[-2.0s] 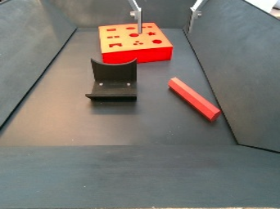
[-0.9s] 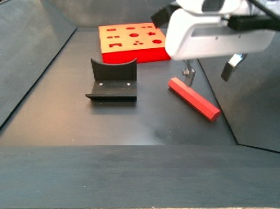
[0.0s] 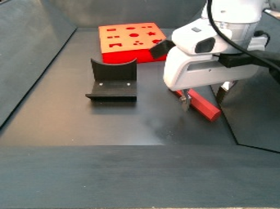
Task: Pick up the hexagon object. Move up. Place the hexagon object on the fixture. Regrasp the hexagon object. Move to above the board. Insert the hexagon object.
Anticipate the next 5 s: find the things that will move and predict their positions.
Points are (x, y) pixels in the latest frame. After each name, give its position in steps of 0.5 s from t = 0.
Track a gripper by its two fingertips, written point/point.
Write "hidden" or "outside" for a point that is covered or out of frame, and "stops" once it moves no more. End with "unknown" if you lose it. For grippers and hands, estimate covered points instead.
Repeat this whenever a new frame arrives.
red hexagonal peg: (194, 99) (194, 99) (194, 99) (193, 101) (192, 99) (195, 100) (200, 89) (204, 76) (209, 61) (215, 42) (204, 26)
gripper: (187, 108)/(216, 102) (187, 111)/(216, 104) (185, 116)/(214, 109) (194, 113)/(207, 110) (192, 112)/(206, 109) (195, 113)/(208, 109) (200, 100)/(214, 96) (202, 90)/(216, 87) (207, 76)/(222, 73) (213, 57)/(230, 55) (196, 38)/(215, 38)

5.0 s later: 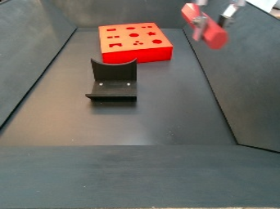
red hexagonal peg: (204, 26) (181, 21) (162, 18) (148, 17) (136, 17) (124, 17) (112, 18) (114, 43) (115, 61) (114, 63) (113, 65)
gripper: (196, 38)/(215, 38) (170, 30)/(188, 31) (151, 27)/(168, 29) (138, 27)/(155, 28) (126, 28)/(144, 28) (115, 27)/(133, 26) (104, 27)/(122, 27) (107, 54)/(122, 53) (107, 75)/(121, 75) (100, 83)/(126, 82) (94, 69)/(127, 69)

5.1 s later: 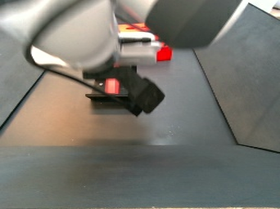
red hexagonal peg: (113, 65) (113, 65) (113, 65) (113, 65) (113, 65) (113, 65) (113, 65) (113, 65) (113, 65) (112, 62) (111, 55)
gripper: (93, 65)/(127, 64) (88, 42)/(125, 41) (86, 4)/(123, 1) outside outside outside outside outside outside (97, 28)/(130, 25) (99, 50)/(130, 47)

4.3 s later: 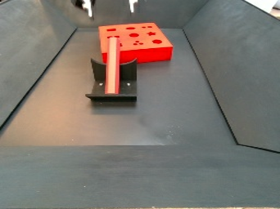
red hexagonal peg: (113, 65) (111, 58) (110, 50) (108, 43) (105, 22) (101, 1) (129, 0) hidden hidden hidden hidden
gripper: (95, 17)/(130, 13) (98, 41)/(130, 39) (107, 54)/(121, 53) (103, 31)/(118, 31) outside outside outside outside outside outside outside

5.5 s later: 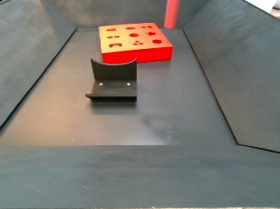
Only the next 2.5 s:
red hexagonal peg: (173, 5) (162, 10) (161, 16) (161, 18) (162, 19) (161, 25)
gripper: outside outside (156, 0)/(168, 2) (156, 3)/(167, 6) (157, 5)/(168, 7) (155, 16)/(166, 18)

